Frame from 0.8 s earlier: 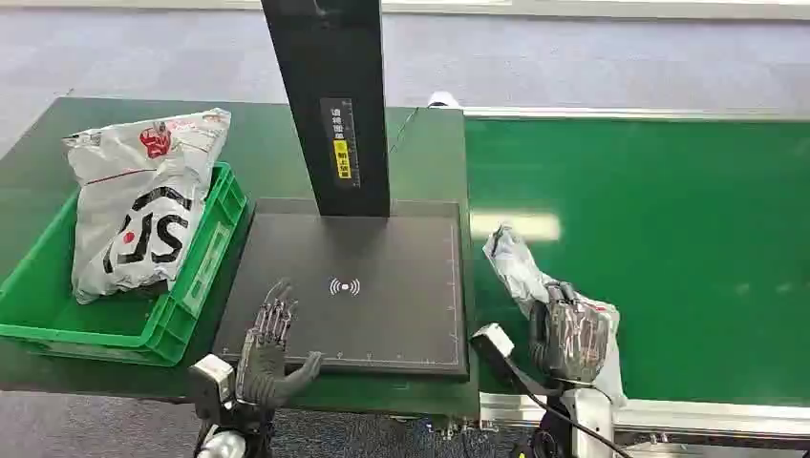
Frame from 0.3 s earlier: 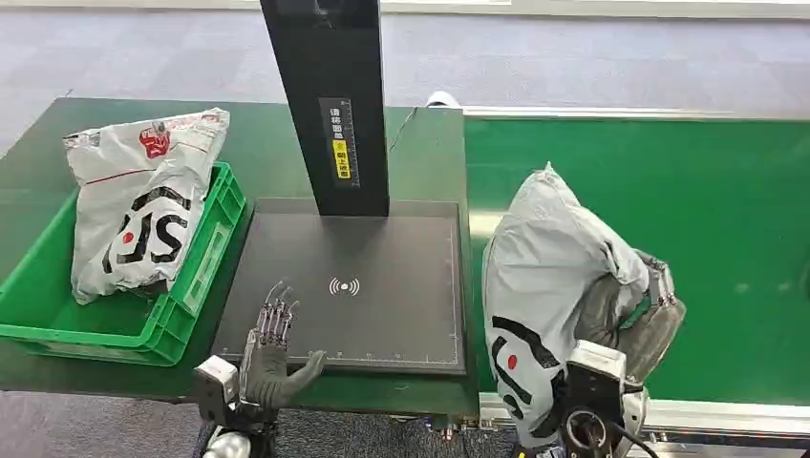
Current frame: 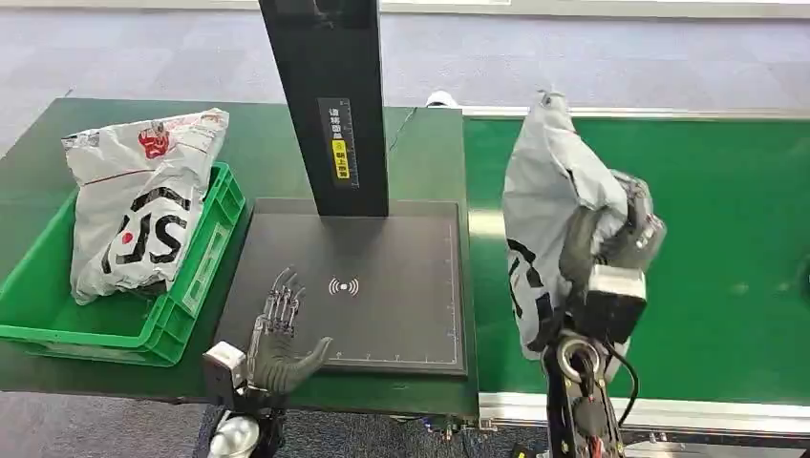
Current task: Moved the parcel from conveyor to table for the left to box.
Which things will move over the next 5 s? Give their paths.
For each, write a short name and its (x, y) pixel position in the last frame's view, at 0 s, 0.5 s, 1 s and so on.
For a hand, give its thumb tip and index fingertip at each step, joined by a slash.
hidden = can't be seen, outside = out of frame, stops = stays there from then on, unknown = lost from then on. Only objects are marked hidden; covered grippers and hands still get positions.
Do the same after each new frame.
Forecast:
white plastic parcel with red and black print: (561, 230) (424, 223) (391, 244) (358, 266) (332, 284) (331, 288) (330, 288) (329, 288) (329, 280) (325, 271) (289, 247)
white plastic parcel with red print: hidden (807, 276) (804, 274) (800, 271) (797, 270) (793, 275) (789, 280) (785, 284) (779, 288) (775, 291) (772, 292)
left robot hand: (329, 339)/(297, 273) (340, 334)/(311, 266) (316, 328)/(284, 269) (291, 322)/(257, 272) (257, 319)/(211, 276) (221, 325)/(144, 279) (322, 337)/(286, 277) (383, 349)/(375, 281) (376, 342)/(374, 276) (365, 325)/(365, 291) (290, 279)/(277, 265)
right robot hand: (583, 210)/(616, 178) (416, 185)/(430, 157) (385, 228)/(399, 180) (353, 271)/(367, 203) (343, 310)/(362, 226) (406, 329)/(445, 243) (418, 311)/(462, 226) (424, 298)/(470, 214) (422, 295)/(465, 213) (419, 297)/(463, 214) (423, 305)/(467, 223)

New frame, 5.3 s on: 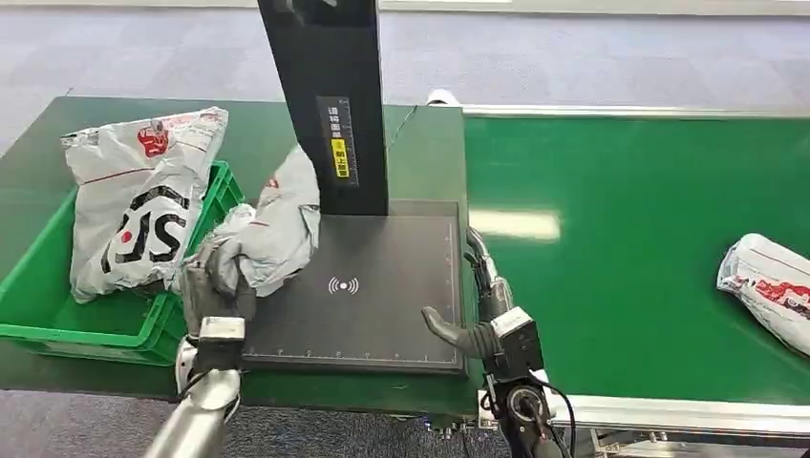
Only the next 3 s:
white plastic parcel with red and black print: (263, 230) (175, 236) (86, 242) (24, 244) (69, 228) (115, 212) (142, 202)
white plastic parcel with red print: (771, 292) (767, 295) (764, 297) (760, 299) (755, 300) (750, 302) (747, 302)
left robot hand: (235, 247)/(213, 243) outside outside outside outside outside (92, 190)/(28, 175)
right robot hand: (427, 310)/(470, 230) (434, 310)/(478, 233) (442, 309)/(487, 236) (447, 309)/(493, 238) (445, 308)/(490, 236) stops

